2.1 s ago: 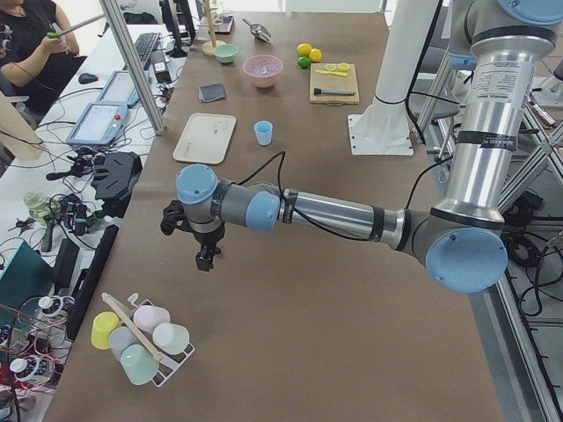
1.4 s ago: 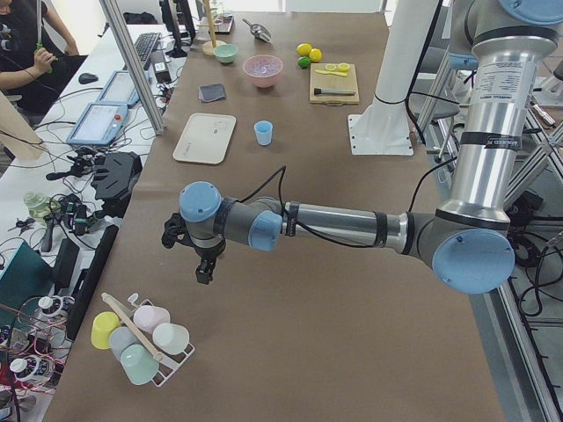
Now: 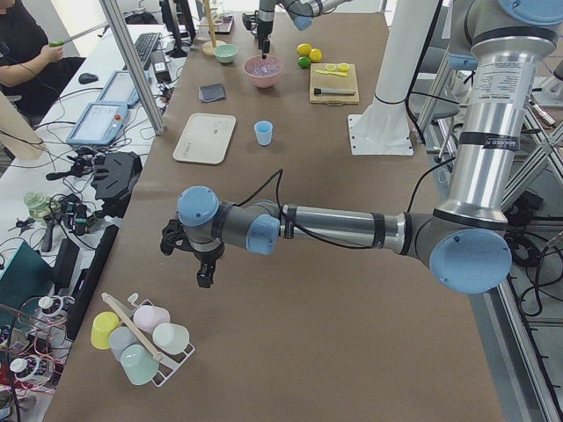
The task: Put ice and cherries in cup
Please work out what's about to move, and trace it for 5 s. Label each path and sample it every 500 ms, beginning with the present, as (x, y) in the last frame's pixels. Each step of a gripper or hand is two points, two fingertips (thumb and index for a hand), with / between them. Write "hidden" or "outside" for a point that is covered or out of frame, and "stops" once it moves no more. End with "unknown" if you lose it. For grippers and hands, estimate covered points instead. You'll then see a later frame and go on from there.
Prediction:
clear ice cube: (266, 71) (266, 71) (266, 71) (266, 71) (263, 68) (260, 64) (261, 80) (261, 100) (260, 113) hidden hidden
hand on the left: (57, 45)/(63, 48) (59, 39)/(65, 44) (64, 35)/(70, 38) (69, 30)/(75, 33) (73, 27)/(80, 30) (77, 26)/(83, 30) (96, 23)/(102, 26) (103, 24)/(109, 27) stops
hand on the right: outside (69, 52)/(75, 56) (72, 43)/(78, 46) (76, 32)/(81, 34) (80, 24)/(86, 25) (84, 17)/(91, 17) (94, 20)/(100, 20) outside outside outside outside
robot's right gripper: (261, 56)/(258, 47) (264, 68)/(262, 58) (267, 74)/(264, 65) (265, 73)/(263, 66) (261, 70)/(260, 68) (257, 64)/(257, 61) (259, 73)/(259, 70) (259, 103)/(260, 100) (259, 113)/(261, 109) (259, 108)/(262, 97) (261, 75)/(260, 64)

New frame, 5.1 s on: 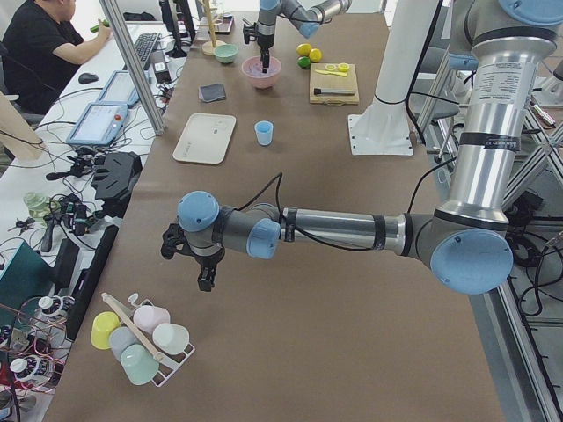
clear ice cube: (271, 72) (271, 72) (271, 72) (271, 72) (271, 72) (264, 69) (259, 85) (255, 113) (259, 121) hidden hidden
hand on the right: outside outside outside outside (83, 22)/(79, 16) (86, 17)/(83, 11) (88, 15)/(85, 9) (90, 15)/(87, 9) (91, 16)/(89, 11) outside outside
robot's left gripper: (210, 285)/(218, 256) (210, 285)/(218, 255) (209, 283)/(217, 254) (208, 281)/(216, 252) (208, 282)/(216, 253) (208, 283)/(217, 254) (208, 283)/(217, 254) (208, 282)/(216, 253) (207, 282)/(216, 253) (205, 279)/(214, 250) (201, 255)/(206, 228)
robot's right gripper: (262, 72)/(260, 61) (266, 67)/(262, 56) (266, 71)/(263, 61) (268, 76)/(265, 66) (267, 75)/(265, 69) (262, 69)/(260, 63) (258, 76)/(258, 69) (252, 111)/(254, 104) (256, 121)/(258, 114) (258, 113)/(262, 101) (265, 67)/(264, 56)

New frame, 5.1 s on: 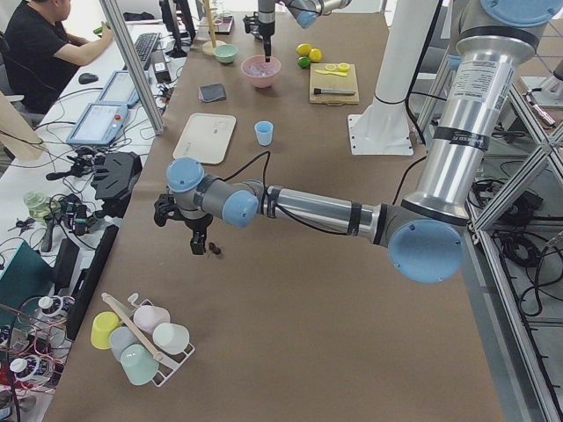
dark red cherries: (215, 249) (215, 249) (215, 249) (215, 249) (215, 249) (215, 249) (215, 249) (215, 250) (215, 250) (219, 227) (223, 199)
robot's left gripper: (203, 251)/(208, 224) (212, 237)/(220, 215) (210, 245)/(222, 224) (216, 246)/(228, 227) (210, 255)/(223, 237) (212, 256)/(220, 244) (214, 256)/(219, 249) (213, 258)/(220, 247) (215, 259)/(221, 249) (216, 252)/(219, 248) (214, 220)/(215, 217)
robot's right gripper: (265, 59)/(264, 49) (265, 17)/(262, 9) outside outside outside outside stops

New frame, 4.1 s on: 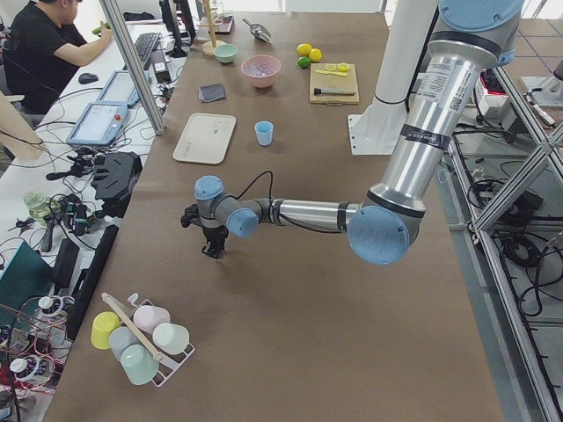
dark red cherries: (215, 251) (219, 222) (224, 193) (237, 165) (260, 138) (278, 117) (271, 120) (265, 125) (265, 130) hidden hidden
robot's left gripper: (215, 259)/(222, 249) (215, 249)/(218, 245) (216, 209)/(217, 206) (255, 149)/(255, 146) (279, 121)/(279, 118) (280, 119)/(280, 116) (272, 120)/(272, 118) (268, 126)/(268, 117) (259, 138)/(258, 120) (227, 187)/(230, 166) (229, 250)/(236, 224)

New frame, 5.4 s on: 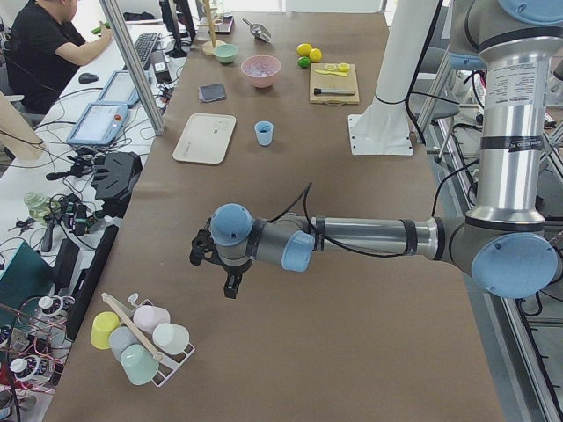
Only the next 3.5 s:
robot's left gripper: (234, 290)/(243, 260) (243, 322)/(251, 289) (242, 328)/(249, 293) (237, 326)/(245, 292) (224, 322)/(233, 288) (211, 324)/(220, 290) (211, 329)/(217, 294) (211, 334)/(220, 300)

